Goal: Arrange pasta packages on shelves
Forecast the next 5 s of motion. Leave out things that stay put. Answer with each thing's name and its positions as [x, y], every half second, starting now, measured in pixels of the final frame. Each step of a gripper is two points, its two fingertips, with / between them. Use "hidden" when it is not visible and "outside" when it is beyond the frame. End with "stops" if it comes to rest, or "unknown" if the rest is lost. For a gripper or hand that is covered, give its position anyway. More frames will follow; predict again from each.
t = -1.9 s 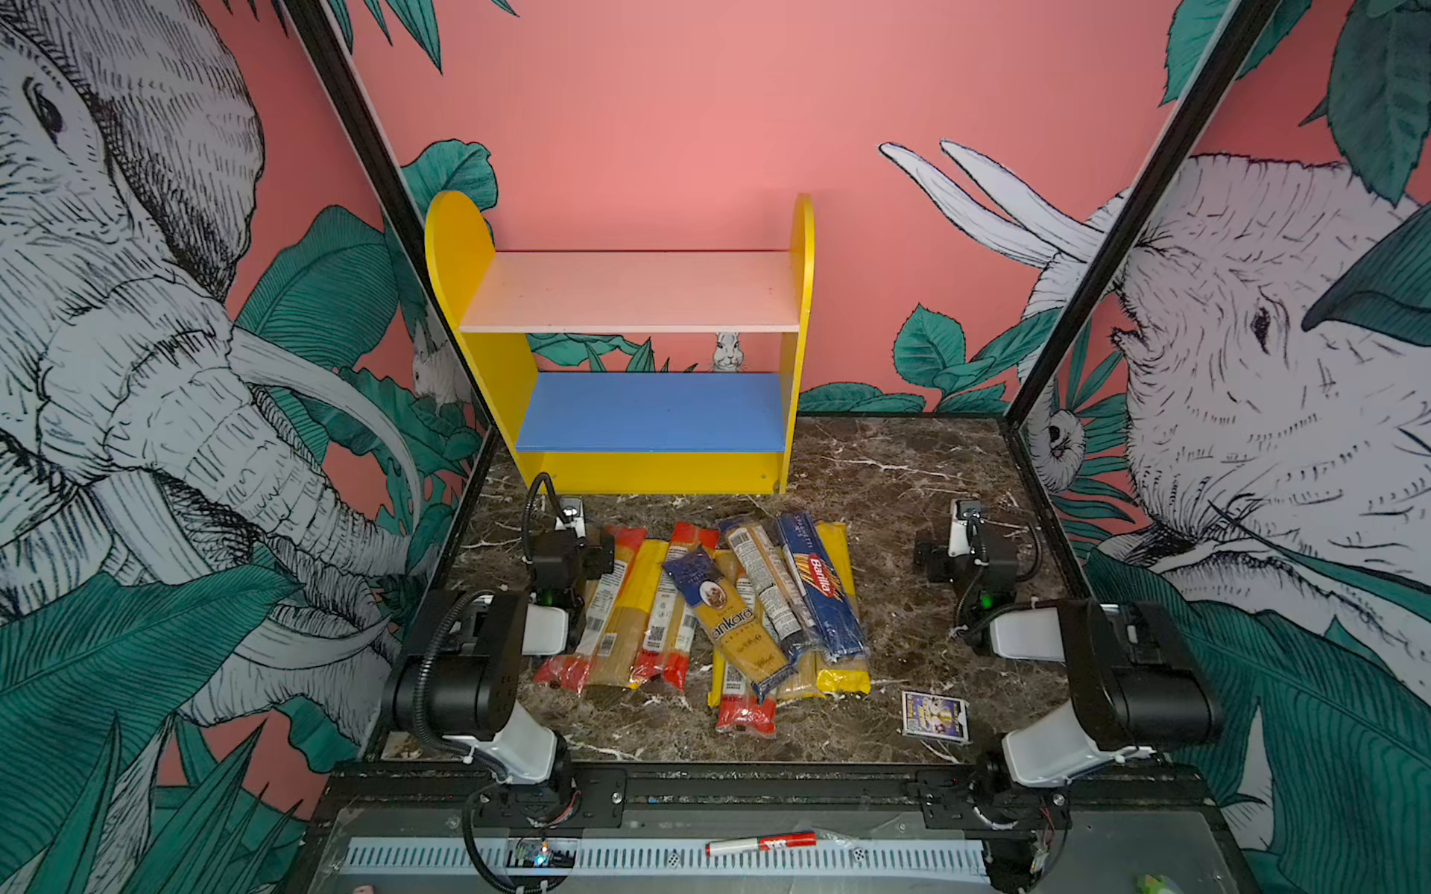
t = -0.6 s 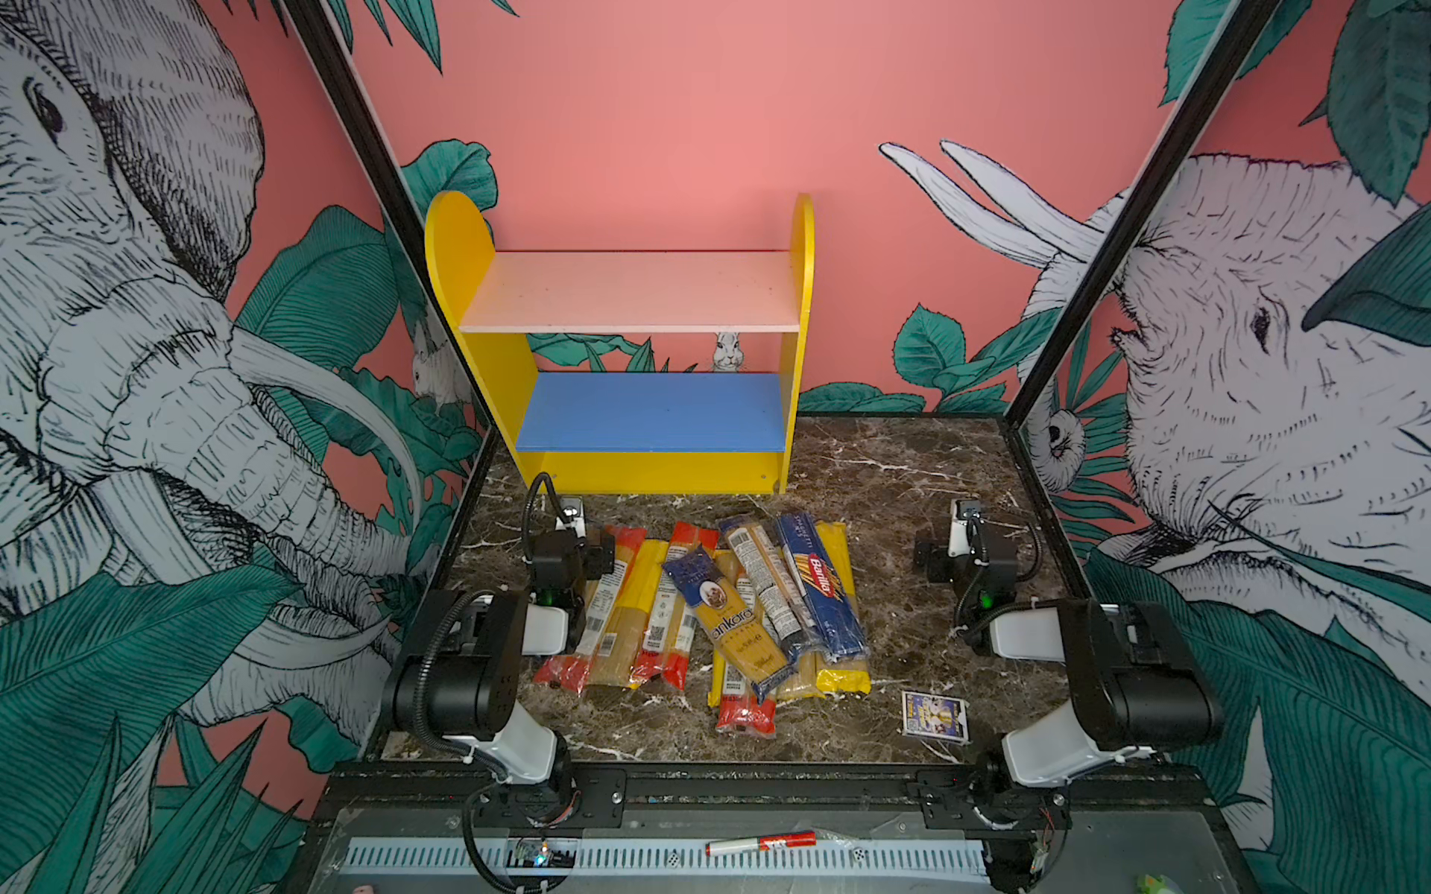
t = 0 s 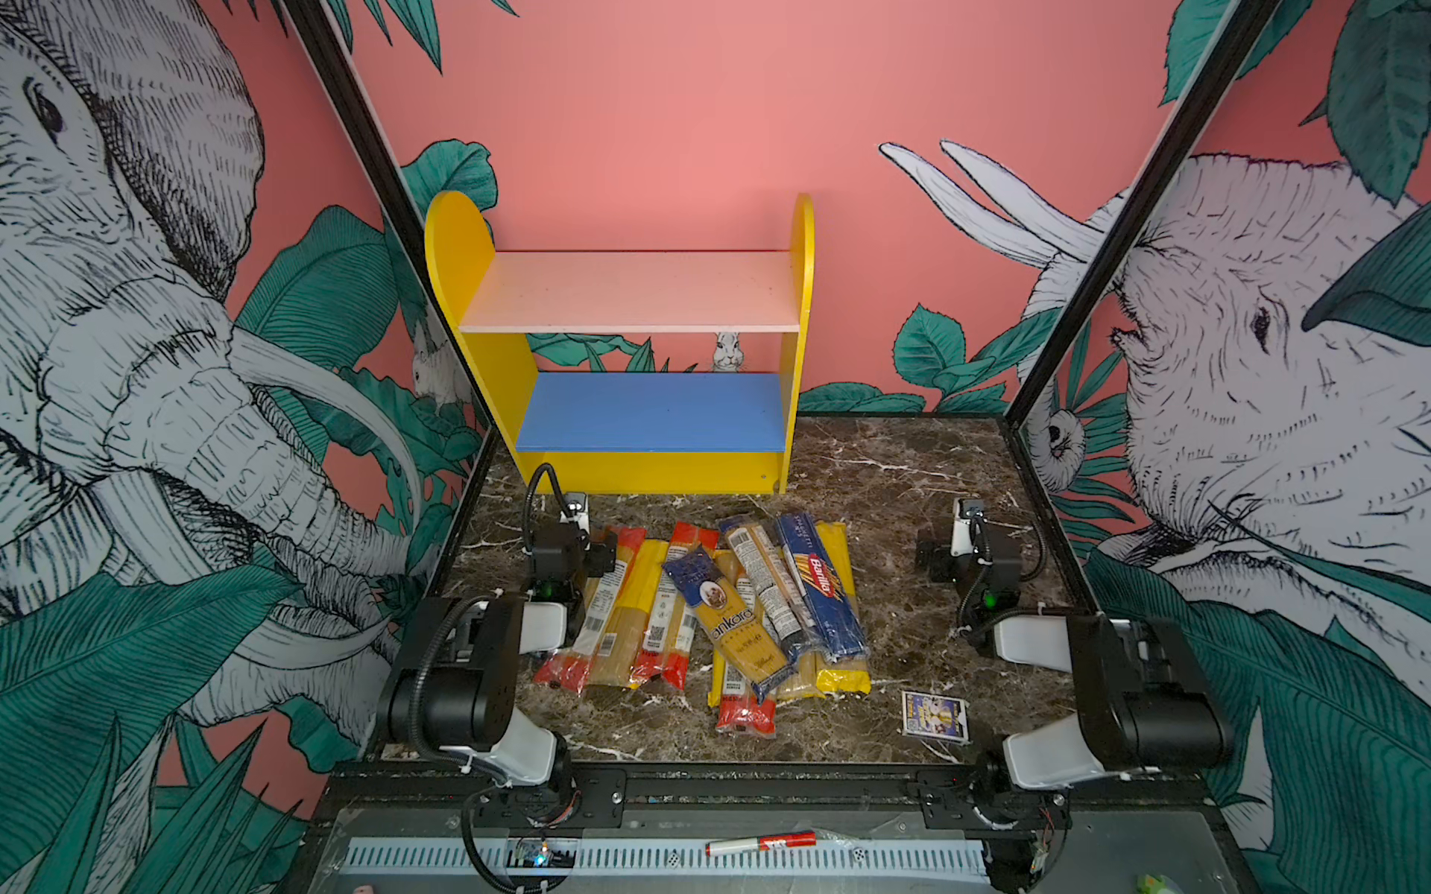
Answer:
yellow and navy Ankara pasta pack: [729, 619] [729, 619] [729, 619] [729, 619] [729, 619] [729, 619] [729, 619] [725, 619] [718, 614] [712, 503] [691, 387]
robot's left gripper: [557, 528]/[606, 530] [545, 508]/[599, 505] [613, 570]/[668, 565] [675, 626]/[732, 615] [717, 645]/[773, 629] [721, 656]/[776, 636] [731, 662]/[774, 645] [737, 655]/[753, 649] [712, 661]/[730, 657] [691, 580]/[712, 581] [666, 450]/[689, 452]
robot's right gripper: [919, 530]/[971, 529] [950, 494]/[1008, 505] [926, 532]/[986, 538] [941, 530]/[1006, 533] [957, 560]/[1026, 567] [968, 571]/[1039, 580] [970, 582]/[1041, 591] [969, 581]/[1040, 589] [968, 576]/[1040, 584] [946, 550]/[1014, 556] [885, 484]/[949, 475]

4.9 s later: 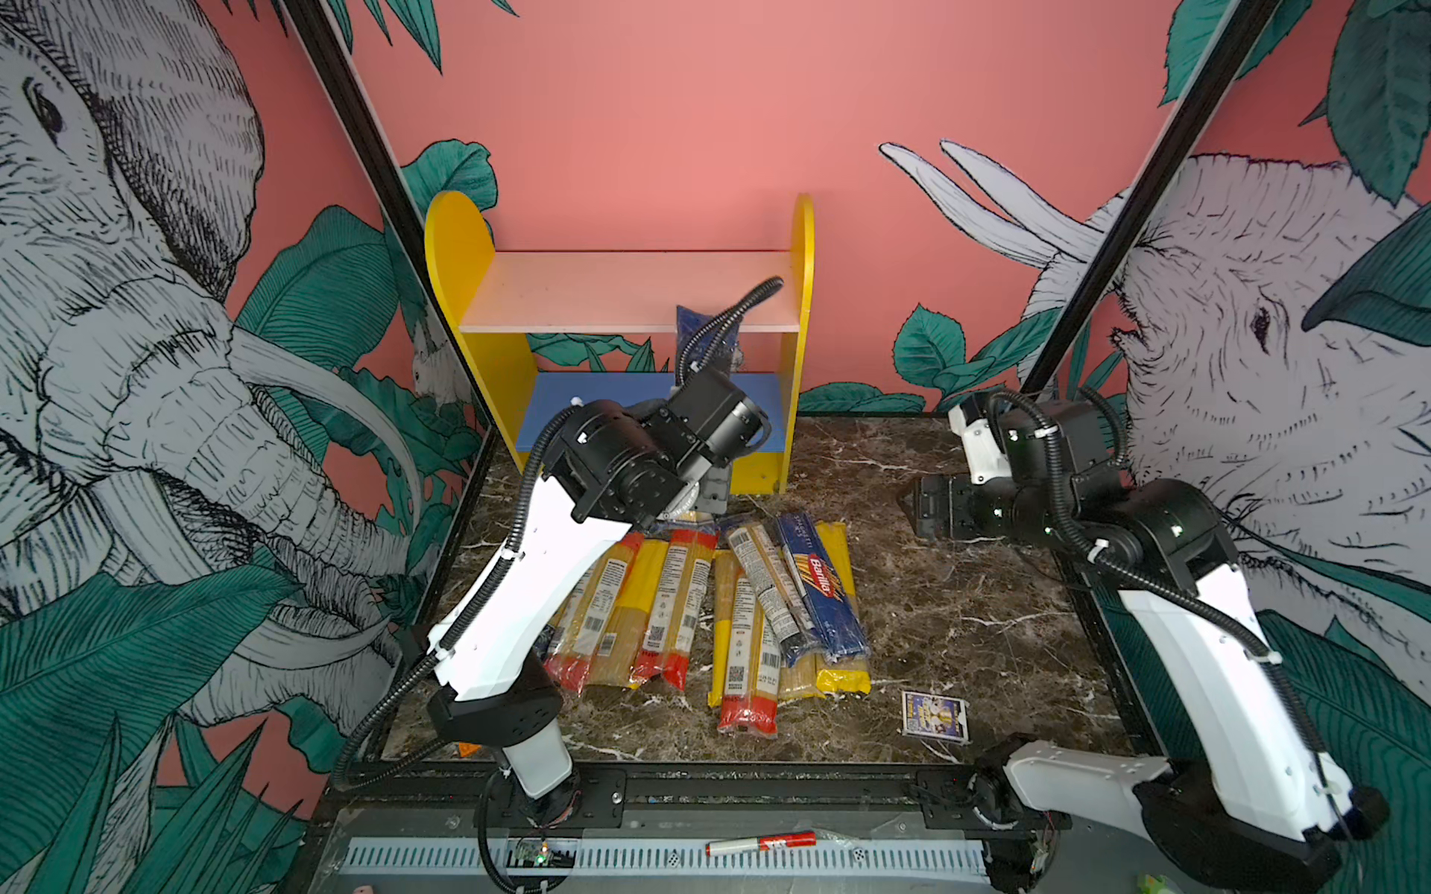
yellow and navy Ankara pasta pack: [707, 402] [630, 328] [568, 264] [508, 202] [499, 220] [501, 257] [503, 279] stops
robot's left gripper: [679, 473]/[702, 476] [604, 404]/[626, 409] [524, 322]/[548, 325] [493, 264]/[516, 270] [474, 273]/[496, 277] [474, 272]/[504, 277] [459, 265]/[523, 273] [511, 285]/[580, 298] [564, 394]/[632, 399] [668, 540]/[730, 540] [728, 590]/[785, 590]
robot's right gripper: [900, 499]/[964, 494] [828, 449]/[890, 432] [787, 404]/[848, 387] [768, 396]/[828, 380] [764, 397]/[824, 383] [766, 396]/[827, 383] [773, 397]/[834, 384] [786, 414]/[848, 399] [830, 450]/[895, 434] [866, 491]/[934, 478] [903, 510]/[976, 501]

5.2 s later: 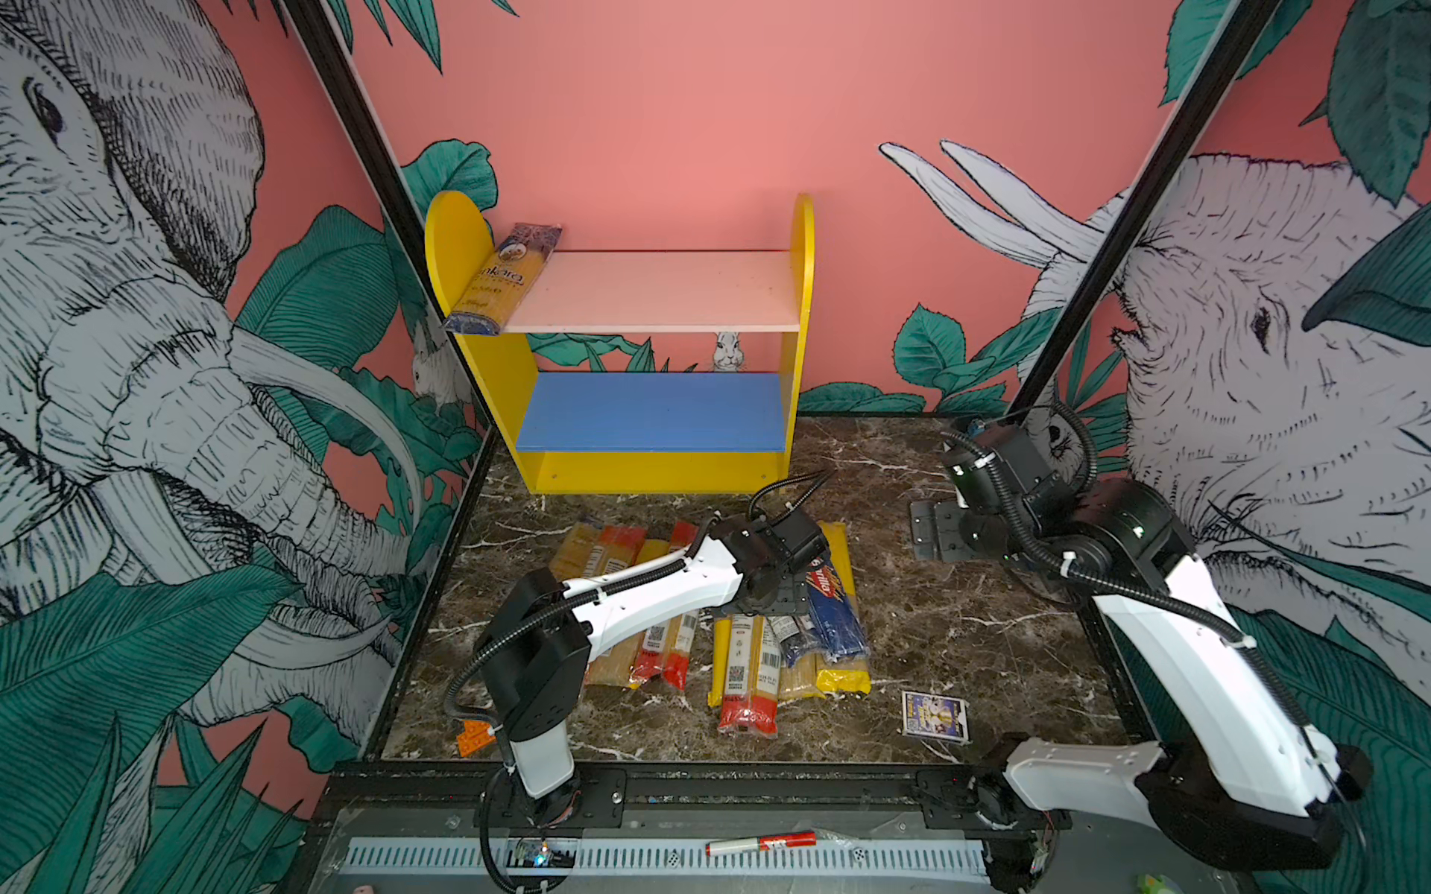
clear pasta pack with navy ends: [767, 586] [767, 586] [768, 586] [769, 588] [765, 590] [763, 590] [752, 588] [738, 538] [668, 397] [627, 296] [576, 240]
robot's left gripper: [733, 601]/[789, 598] [753, 604]/[808, 600] [754, 618]/[808, 615] [760, 627]/[808, 625] [750, 636]/[783, 634] [754, 637]/[772, 636] [745, 632]/[761, 633] [713, 592]/[731, 596] [650, 488]/[671, 493] [590, 381]/[612, 387] [546, 313]/[567, 319]
robot's right gripper: [912, 519]/[985, 511] [920, 537]/[993, 528] [933, 549]/[1008, 542] [939, 555]/[1013, 549] [940, 555]/[1015, 549] [928, 551]/[1001, 543] [914, 551]/[985, 540] [882, 527]/[949, 515] [862, 492]/[928, 477] [826, 442]/[891, 424] [784, 402]/[846, 385]

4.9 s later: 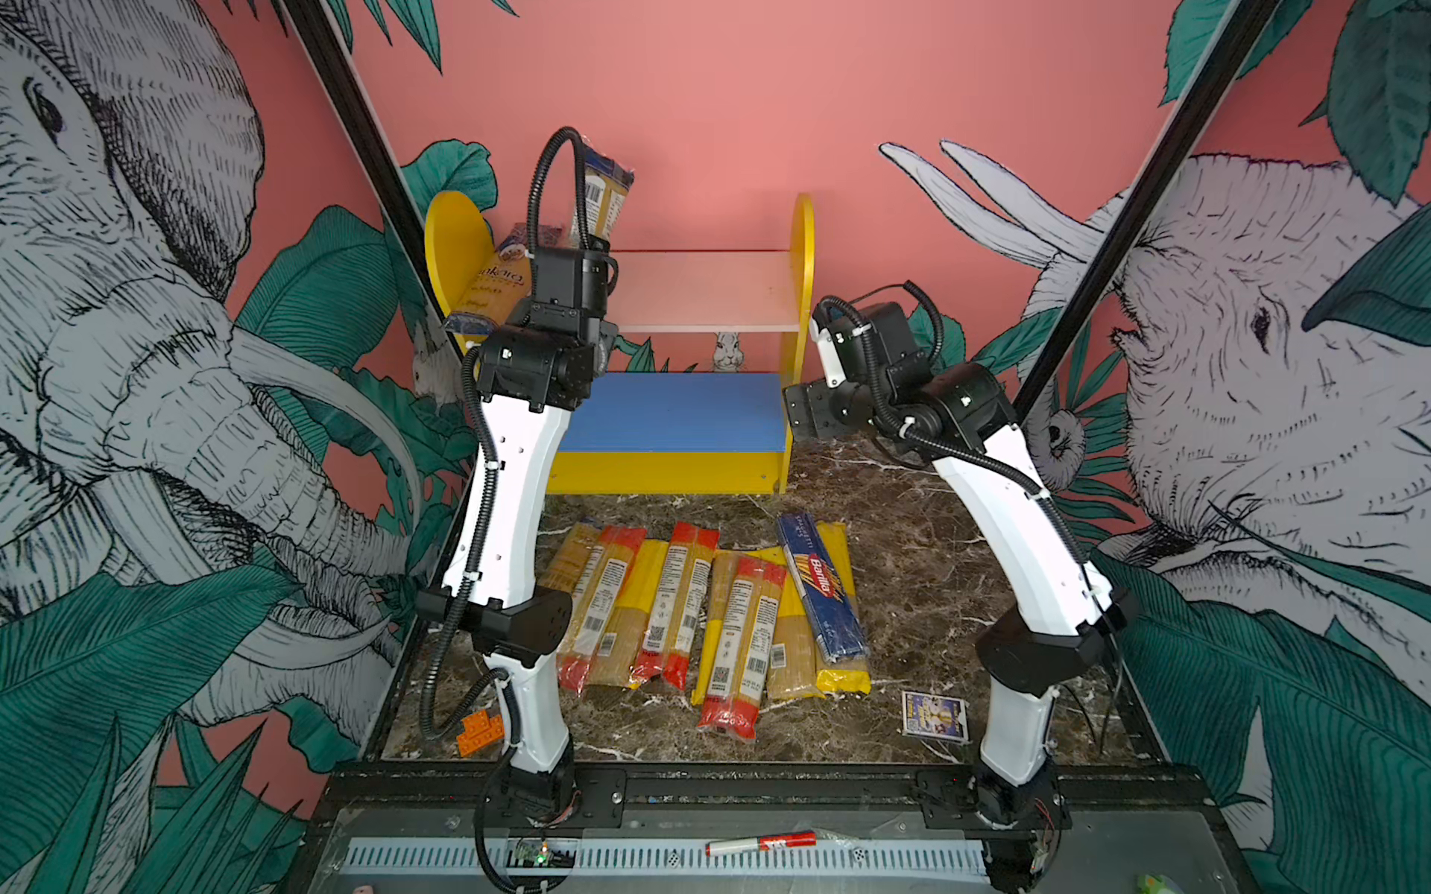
clear pasta pack with navy ends: [586, 250] [514, 174] [543, 197] [555, 242] [561, 277] stops
robot's left gripper: [555, 323]/[575, 329] [498, 265]/[520, 270] [518, 282]/[538, 287] [513, 278]/[537, 284] [485, 250]/[556, 265] [458, 239]/[532, 249] [497, 286]/[565, 295] [539, 410]/[607, 415] [592, 554]/[652, 554] [697, 594]/[752, 598] [793, 582]/[848, 587]
robot's right gripper: [788, 407]/[851, 389] [771, 399]/[832, 385] [783, 394]/[843, 384] [790, 402]/[851, 393] [795, 407]/[857, 399] [808, 417]/[871, 408] [810, 427]/[875, 416] [809, 446]/[872, 432] [826, 489]/[888, 471] [873, 506]/[941, 491] [951, 516]/[1030, 515]

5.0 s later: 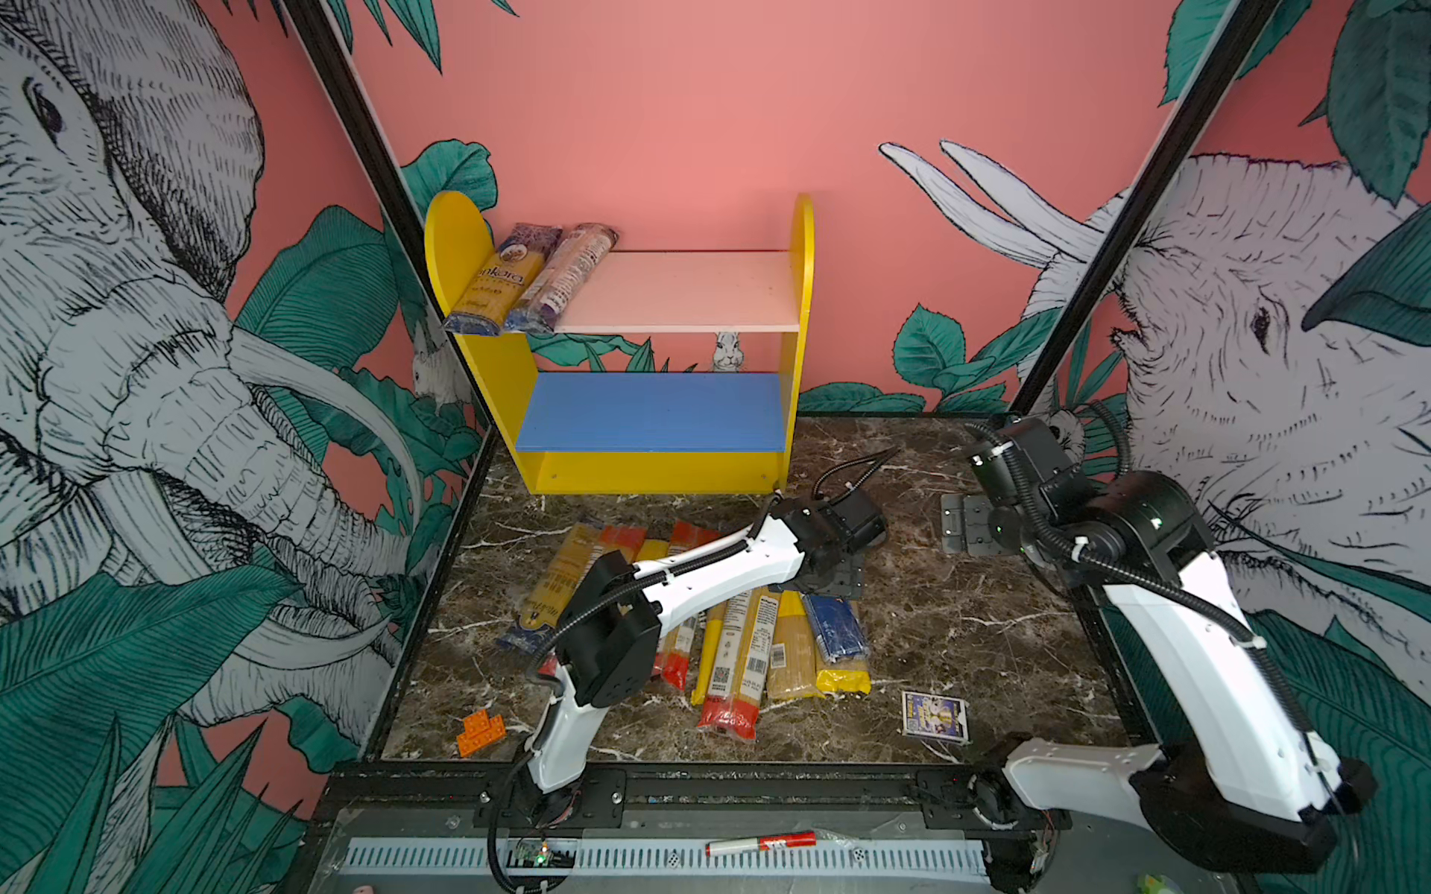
blue Barilla spaghetti pack: [821, 586] [821, 586] [820, 586] [808, 584] [791, 581] [794, 581] [792, 579] [772, 545] [747, 495] [698, 352] [649, 219]
robot's left gripper: [791, 580]/[846, 583] [796, 605]/[852, 612] [810, 613]/[856, 620] [775, 614]/[810, 620] [758, 622]/[807, 633] [767, 627]/[810, 637] [778, 628]/[790, 631] [757, 610]/[774, 615] [719, 572]/[737, 578] [657, 437]/[679, 445] [593, 310]/[616, 319]
robot's right gripper: [948, 515]/[1026, 513] [970, 537]/[1051, 538] [979, 545]/[1061, 547] [972, 542]/[1052, 544] [964, 538]/[1042, 540] [967, 540]/[1046, 542] [917, 559]/[983, 553] [877, 547]/[932, 538] [859, 508]/[911, 500] [837, 469]/[888, 462] [786, 401]/[836, 396]

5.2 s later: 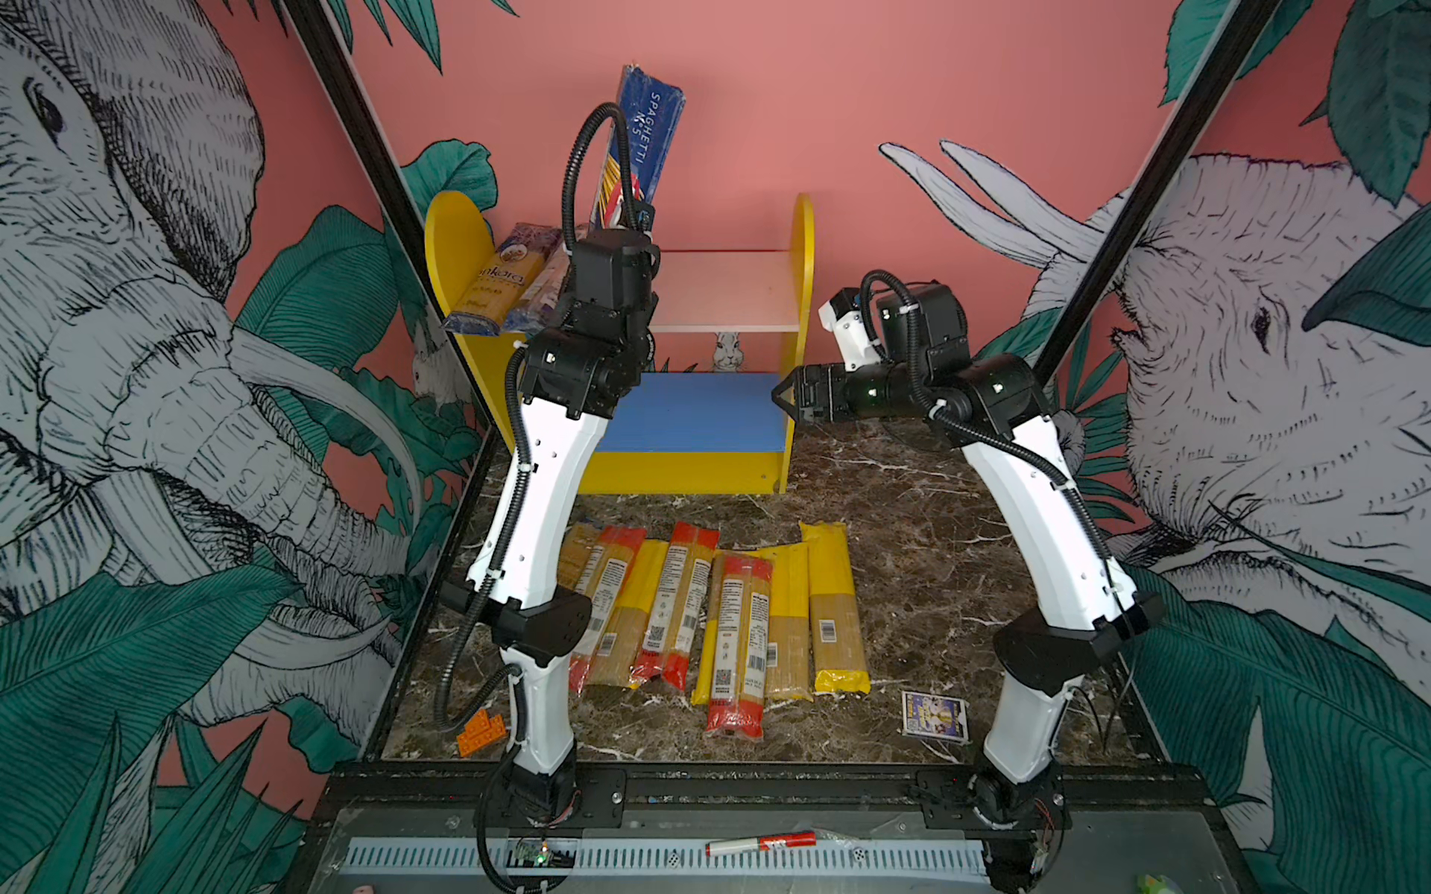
blue Barilla spaghetti pack: [628, 188] [590, 197] [586, 192] [590, 219] [595, 246] [599, 273] stops
robot's left gripper: [584, 274]/[605, 281] [558, 283]/[578, 289] [563, 279]/[583, 283] [550, 274]/[597, 280] [550, 273]/[603, 278] [563, 291]/[601, 293] [563, 301]/[593, 303] [532, 305]/[600, 309] [485, 279]/[568, 281] [450, 446]/[536, 443] [527, 570]/[592, 560]
robot's right gripper: [775, 396]/[825, 392] [765, 385]/[816, 383] [769, 391]/[821, 391] [779, 401]/[834, 402] [792, 409]/[847, 410] [799, 416]/[856, 417] [805, 421]/[862, 422] [813, 423]/[870, 425] [809, 425]/[867, 425] [779, 449]/[837, 438] [766, 489]/[822, 473]

